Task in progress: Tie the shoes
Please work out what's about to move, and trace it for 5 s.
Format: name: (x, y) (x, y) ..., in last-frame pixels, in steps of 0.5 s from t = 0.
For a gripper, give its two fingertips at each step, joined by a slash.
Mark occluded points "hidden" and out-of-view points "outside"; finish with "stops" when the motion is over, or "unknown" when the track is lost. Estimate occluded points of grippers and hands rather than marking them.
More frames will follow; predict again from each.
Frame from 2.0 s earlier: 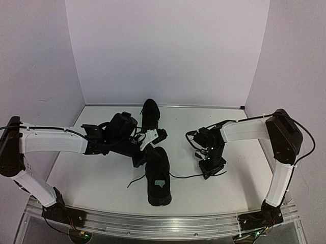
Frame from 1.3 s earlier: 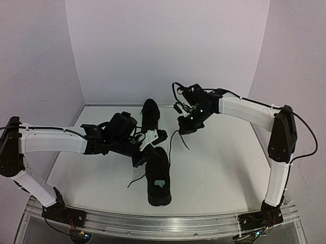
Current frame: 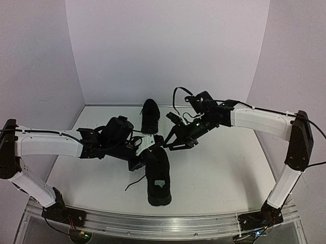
black shoelace: (154, 165) (153, 168) (153, 169) (153, 169) (149, 170) (149, 170) (149, 170) (146, 163) (143, 160) (149, 170) (157, 175)
left gripper: (157, 160)/(156, 162) (158, 160)/(156, 162) (158, 160)/(156, 162) (156, 161)/(155, 163) (145, 151)/(144, 153) (140, 155)/(136, 157) (138, 163)/(131, 165) (131, 148)/(128, 149) (118, 142)/(116, 144) (138, 166)/(136, 169) (157, 191)/(155, 193)
right gripper: (163, 146)/(165, 147) (161, 156)/(163, 159) (160, 159)/(162, 162) (160, 158)/(162, 161) (160, 158)/(162, 161) (161, 158)/(162, 161) (161, 158)/(162, 161) (161, 158)/(163, 161) (162, 158)/(164, 160) (162, 155)/(164, 157) (159, 148)/(160, 150)

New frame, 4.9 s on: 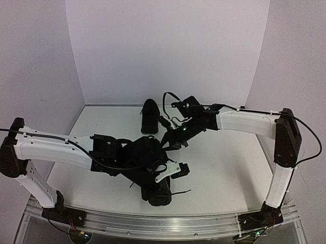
black shoelace: (159, 175) (152, 176) (160, 177) (166, 175) (164, 175) (161, 175) stops
left gripper: (161, 191)/(159, 193) (143, 188)/(142, 191) (178, 197)/(176, 199) (192, 189)/(191, 191) (182, 180)/(182, 182) (150, 167)/(151, 169) (124, 159)/(124, 162) (134, 162)/(134, 164) (156, 157)/(155, 160) (161, 151)/(160, 154) (149, 158)/(148, 161)
right gripper: (159, 148)/(160, 150) (158, 149)/(160, 152) (158, 149)/(160, 152) (158, 150)/(160, 152) (155, 150)/(156, 152) (147, 154)/(148, 156) (139, 157)/(141, 159) (138, 151)/(140, 153) (145, 147)/(149, 150) (167, 144)/(175, 146) (168, 148)/(174, 150)

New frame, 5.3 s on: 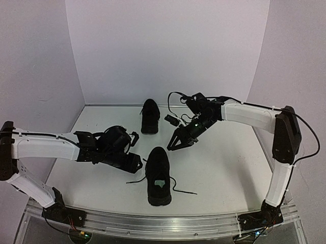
left gripper: (143, 164)/(142, 166) (139, 150)/(138, 152) (140, 150)/(139, 153) (142, 152)/(141, 154) (142, 152)/(141, 155) (142, 151)/(141, 154) (141, 148)/(140, 150) (143, 150)/(142, 153) (146, 154)/(144, 157) (150, 157)/(148, 158) (155, 150)/(153, 154)
right gripper: (168, 149)/(172, 150) (149, 158)/(153, 160) (150, 159)/(154, 161) (153, 159)/(156, 161) (154, 160)/(157, 162) (156, 160)/(158, 162) (157, 158)/(159, 160) (161, 158)/(163, 160) (162, 157)/(164, 159) (160, 159)/(162, 161) (164, 165)/(166, 166)

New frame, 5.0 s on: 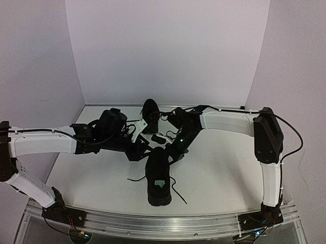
left gripper: (155, 150)/(153, 154) (155, 149)/(152, 157) (154, 151)/(151, 157) (151, 153)/(149, 157) (146, 154)/(145, 157) (150, 155)/(148, 158) (158, 164)/(156, 167) (161, 178)/(158, 180) stops
right gripper: (164, 165)/(166, 166) (162, 164)/(165, 165) (161, 161)/(163, 163) (162, 160)/(164, 161) (164, 159)/(166, 160) (164, 157)/(166, 159) stops

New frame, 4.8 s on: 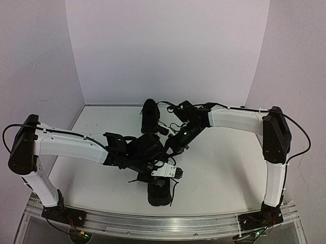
black shoelace: (160, 174) (160, 173) (159, 170) stops
left gripper: (161, 179)/(159, 181) (161, 175)/(159, 176) (161, 170)/(160, 172) (161, 166)/(160, 168) (161, 163)/(160, 165) (161, 160)/(160, 163) (162, 161)/(161, 163) (163, 161)/(162, 163) (165, 163)/(164, 165) (167, 164)/(166, 166) (169, 163)/(168, 165)

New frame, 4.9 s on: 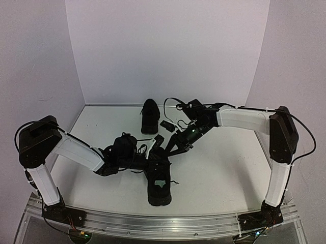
left gripper: (169, 163)/(168, 165) (169, 163)/(168, 165) (169, 163)/(168, 165) (170, 162)/(169, 164) (170, 162)/(169, 165) (167, 161)/(164, 165) (163, 160)/(158, 164) (158, 158)/(152, 163) (159, 155)/(153, 159) (151, 154)/(149, 156) (145, 154)/(144, 156)
right gripper: (164, 155)/(166, 157) (170, 158)/(174, 160) (172, 160)/(175, 162) (170, 162)/(174, 164) (169, 162)/(171, 164) (168, 161)/(170, 163) (166, 160)/(168, 161) (165, 158)/(167, 160) (165, 159)/(167, 160) (170, 160)/(172, 162) (177, 163)/(179, 164)

